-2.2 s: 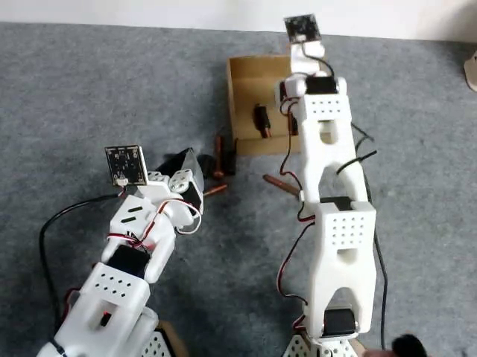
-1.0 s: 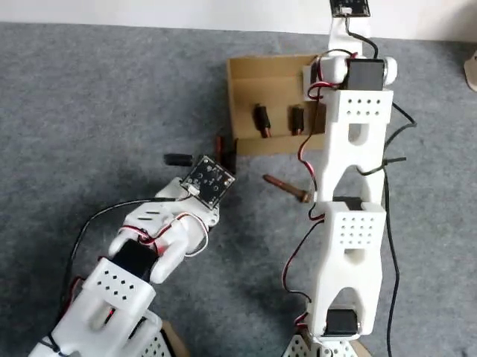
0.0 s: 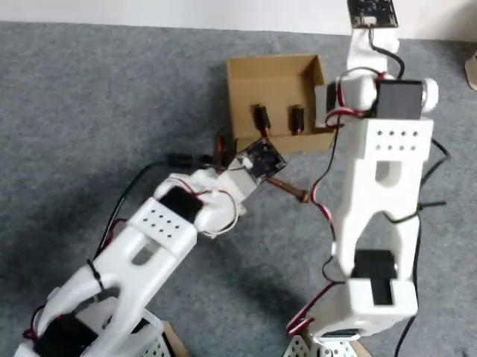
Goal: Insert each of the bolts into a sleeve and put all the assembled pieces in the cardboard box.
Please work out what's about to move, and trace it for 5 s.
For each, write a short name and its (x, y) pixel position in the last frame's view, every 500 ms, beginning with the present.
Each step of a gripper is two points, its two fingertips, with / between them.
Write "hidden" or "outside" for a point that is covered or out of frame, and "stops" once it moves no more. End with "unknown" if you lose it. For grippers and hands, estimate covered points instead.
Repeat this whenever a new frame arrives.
left gripper: (209, 198)/(215, 205) (219, 190)/(224, 198) (222, 188)/(224, 198) (222, 188)/(222, 198) (222, 187)/(221, 199) (244, 185)/(242, 200) (264, 183)/(259, 209) (272, 188)/(263, 226) (280, 185)/(270, 221) (282, 183)/(272, 218) (286, 180)/(279, 212)
right gripper: (338, 125)/(363, 127) (342, 157)/(367, 159) (338, 182)/(361, 183) (332, 206)/(353, 206) (326, 229)/(344, 229) (338, 236)/(351, 238) (349, 247)/(356, 248) (347, 248)/(354, 249) (340, 248)/(347, 249) (336, 248)/(343, 249) (336, 248)/(343, 249)

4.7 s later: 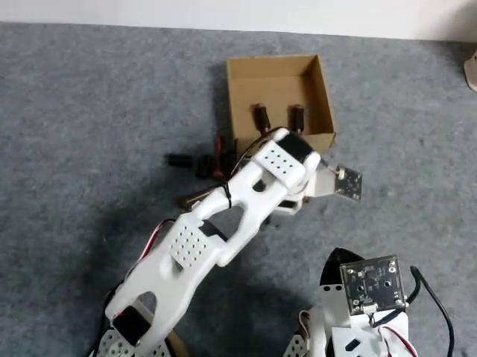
copper bolt: (287, 188) hidden hidden hidden hidden hidden (284, 190) hidden (236, 152) hidden (148, 169)
left gripper: (282, 183)/(271, 219) (289, 178)/(284, 208) (289, 180)/(284, 203) (288, 182)/(283, 199) (287, 183)/(284, 197) (285, 184)/(284, 195) (284, 185)/(285, 193) (260, 161)/(264, 167) (233, 143)/(238, 148) (201, 141)/(207, 145) (149, 159)/(155, 162)
right gripper: (336, 248)/(343, 249) (336, 248)/(343, 249) (336, 248)/(343, 249) (336, 248)/(343, 249) (336, 248)/(343, 249) (336, 248)/(343, 249) (336, 248)/(343, 249) (336, 248)/(343, 249) (336, 248)/(342, 249) (333, 245)/(339, 245) (321, 230)/(328, 228)

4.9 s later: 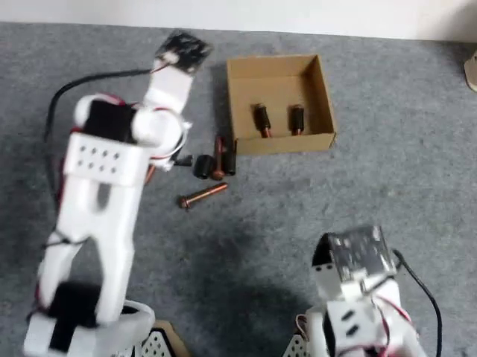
copper bolt: (156, 161) (119, 199) (116, 220) (108, 234) (99, 243) (86, 251) (81, 254) (83, 257) stops
left gripper: (157, 152)/(163, 155) (117, 190)/(124, 191) (112, 210)/(120, 211) (104, 225)/(111, 225) (93, 236)/(101, 235) (81, 245)/(88, 242) (75, 248)/(82, 245) (76, 250)/(84, 247) stops
right gripper: (325, 234)/(332, 233) (305, 213)/(312, 210) (289, 218)/(296, 215) (272, 218)/(279, 212) (254, 214)/(260, 205) (232, 205)/(237, 192) (200, 188)/(205, 171) (189, 184)/(193, 165) (181, 187)/(183, 167) stops

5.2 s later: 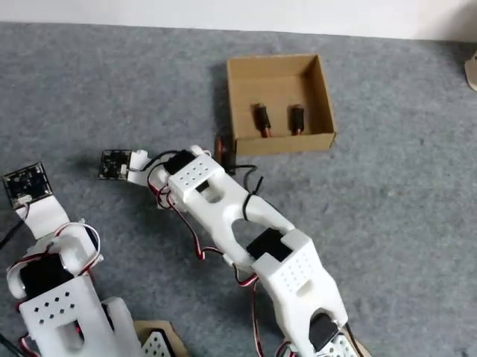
left gripper: (75, 253)/(83, 250) (75, 253)/(83, 250) (65, 257)/(71, 253) (55, 266)/(61, 261) (45, 276)/(51, 271) (43, 279)/(48, 274) (43, 278)/(48, 273) (45, 277)/(50, 272) (47, 275)/(53, 270) (49, 273)/(55, 267) (62, 264)/(69, 260)
right gripper: (179, 183)/(181, 164) (173, 184)/(174, 163) (174, 179)/(174, 158) (176, 177)/(176, 156) (177, 176)/(177, 155) (179, 173)/(180, 152) (185, 171)/(188, 152) (190, 172)/(195, 154) (193, 172)/(198, 157) (196, 173)/(202, 160) (200, 177)/(207, 165)

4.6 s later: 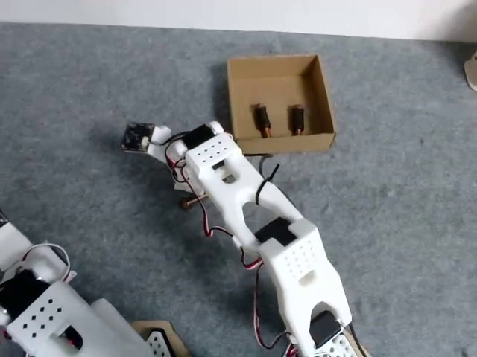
left gripper: (50, 272)/(56, 267) (65, 262)/(72, 258) (82, 254)/(89, 251) (102, 254)/(110, 253) (116, 254)/(123, 254) (102, 254)/(109, 253) (82, 256)/(90, 253) (73, 258)/(80, 255) (68, 261)/(75, 257) (54, 269)/(60, 264) (29, 281)/(34, 275)
right gripper: (197, 173)/(203, 161) (201, 177)/(208, 166) (211, 184)/(219, 173) (241, 199)/(249, 189) (268, 215)/(276, 207) (263, 231)/(270, 221) (244, 243)/(249, 229) (230, 255)/(225, 231) (218, 265)/(197, 231) (219, 260)/(191, 223) (217, 259)/(187, 221)

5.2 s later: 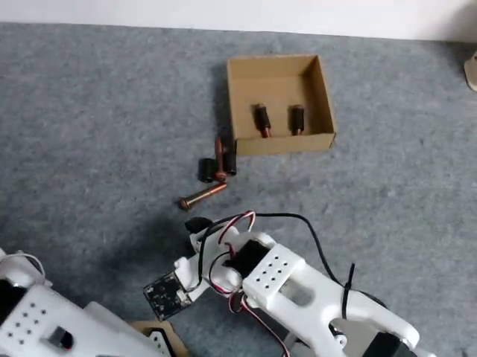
copper bolt: hidden (0, 301) hidden hidden hidden hidden hidden hidden hidden (15, 264) (62, 213)
left gripper: (19, 285)/(24, 279) outside outside outside outside outside outside outside outside (9, 258)/(14, 253) (55, 204)/(63, 201)
right gripper: (217, 260)/(187, 223) (216, 264)/(186, 230) (212, 267)/(186, 239) (208, 256)/(184, 226) (206, 250)/(183, 219) (205, 250)/(184, 223) (204, 250)/(185, 227) (205, 246)/(194, 234) (210, 241)/(203, 229) (224, 232)/(221, 219) (234, 225)/(239, 212)

